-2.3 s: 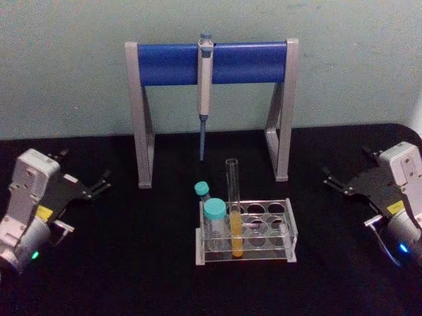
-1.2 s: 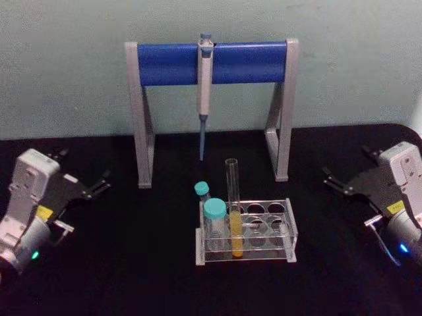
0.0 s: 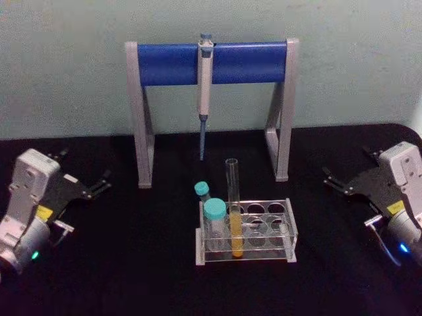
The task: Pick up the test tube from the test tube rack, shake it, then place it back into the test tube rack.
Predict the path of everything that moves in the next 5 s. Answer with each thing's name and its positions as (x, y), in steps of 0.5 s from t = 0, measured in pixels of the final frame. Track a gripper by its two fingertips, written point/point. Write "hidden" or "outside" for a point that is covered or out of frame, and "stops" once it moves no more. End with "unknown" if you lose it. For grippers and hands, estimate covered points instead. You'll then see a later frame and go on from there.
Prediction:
robot's right gripper: (328, 169)/(365, 148) (320, 176)/(357, 155) (290, 191)/(325, 169) (254, 209)/(285, 184) (232, 206)/(261, 181) (221, 198)/(250, 172) (217, 197)/(246, 170) (217, 196)/(245, 170) (221, 192)/(241, 173) (229, 186)/(236, 179) (229, 186)/(236, 180)

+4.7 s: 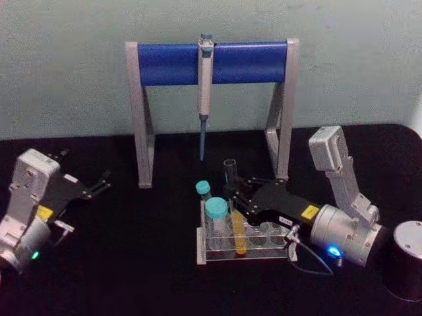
glass test tube with orange liquid: (235, 207) (236, 204) (237, 203) (240, 197) (245, 177) (250, 150) (253, 140) (274, 146) (252, 166) (242, 148) (253, 141)
robot's right gripper: (229, 186)/(236, 180) (229, 186)/(236, 180) (232, 183)/(239, 176) (238, 182)/(245, 175) (243, 159)/(251, 152) (250, 126)/(258, 119) (249, 122)/(257, 116) (275, 127)/(283, 121) (251, 148)/(259, 141) (240, 129)/(248, 123) (251, 122)/(259, 116)

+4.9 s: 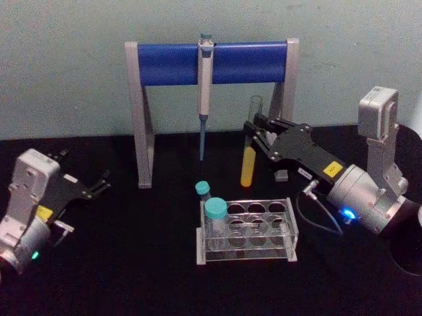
glass test tube with orange liquid: (251, 141) (260, 140) (278, 150) (265, 168) (246, 158) (256, 143) (261, 142) (280, 155) (259, 172) (242, 153) (252, 143)
robot's right gripper: (250, 122)/(258, 116) (258, 122)/(266, 116) (280, 131)/(289, 125) (266, 153)/(274, 146) (245, 139)/(253, 132) (255, 123)/(264, 116) (260, 123)/(269, 117) (281, 136)/(289, 129) (259, 153)/(267, 146) (240, 134)/(248, 127) (253, 122)/(261, 116)

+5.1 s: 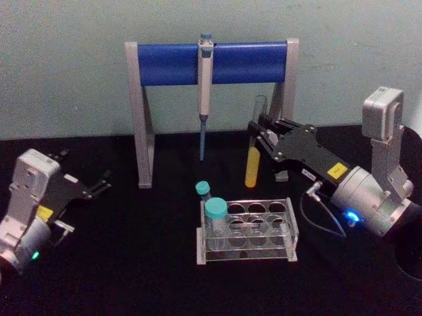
glass test tube with orange liquid: (255, 141) (255, 143) (252, 146) (247, 168) (244, 182) (243, 188) (242, 197) (242, 204) (241, 208) stops
robot's right gripper: (254, 122)/(263, 116) (254, 124)/(262, 117) (251, 127)/(259, 121) (245, 146)/(253, 140) (243, 166)/(250, 159) (242, 168)/(250, 161) (240, 177)/(247, 171) (237, 187)/(244, 181) (237, 190)/(245, 184) stops

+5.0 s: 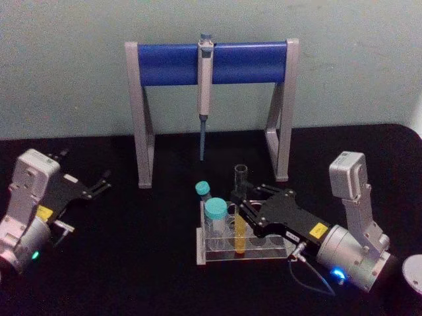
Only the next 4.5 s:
robot's right gripper: (237, 192)/(245, 184) (228, 197)/(250, 178) (225, 201)/(255, 175) (226, 191)/(257, 164) (269, 147)/(308, 123) (309, 154)/(352, 140) (311, 189)/(351, 179) (307, 204)/(346, 194) stops

